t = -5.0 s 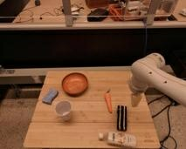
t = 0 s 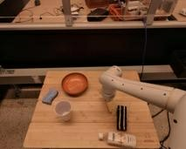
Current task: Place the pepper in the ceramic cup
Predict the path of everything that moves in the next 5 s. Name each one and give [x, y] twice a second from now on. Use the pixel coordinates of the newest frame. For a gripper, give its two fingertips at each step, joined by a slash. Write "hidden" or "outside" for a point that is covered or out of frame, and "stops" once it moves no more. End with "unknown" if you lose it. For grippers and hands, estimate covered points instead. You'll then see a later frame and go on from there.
orange toy carrot: [108, 101] [109, 101] [109, 101] [110, 101] [110, 101] [110, 101] [111, 101] [111, 101] stops
robot's right gripper: [110, 111]/[100, 96] [111, 110]/[100, 95] [112, 111]/[101, 97] [113, 113]/[101, 99] [111, 111]/[102, 102] [106, 108]/[102, 104] [102, 104]/[101, 103] [107, 105]/[101, 100] [112, 108]/[99, 95] [113, 108]/[100, 94] [112, 105]/[101, 94]

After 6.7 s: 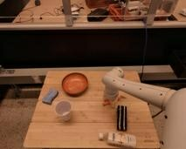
orange toy carrot: [112, 100] [111, 99] [108, 97] [103, 94] [100, 94] [98, 92] [93, 86] [86, 81] [78, 80] [74, 84] [70, 89]
robot's right gripper: [112, 108]/[103, 100] [109, 105]/[104, 101] [103, 102]/[102, 100] [99, 100]/[97, 99] [96, 99]/[95, 97] [92, 96]/[90, 95] [89, 90]/[88, 88] [83, 85]/[81, 83] [72, 86]/[70, 84] [69, 88]/[67, 87] [67, 95]/[64, 93]

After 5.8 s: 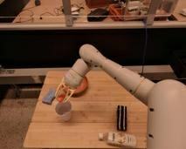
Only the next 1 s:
orange toy carrot: [63, 96] [59, 99] [61, 98]
robot's right gripper: [59, 102]/[57, 100] [55, 105]/[53, 103] [58, 105]/[55, 103]

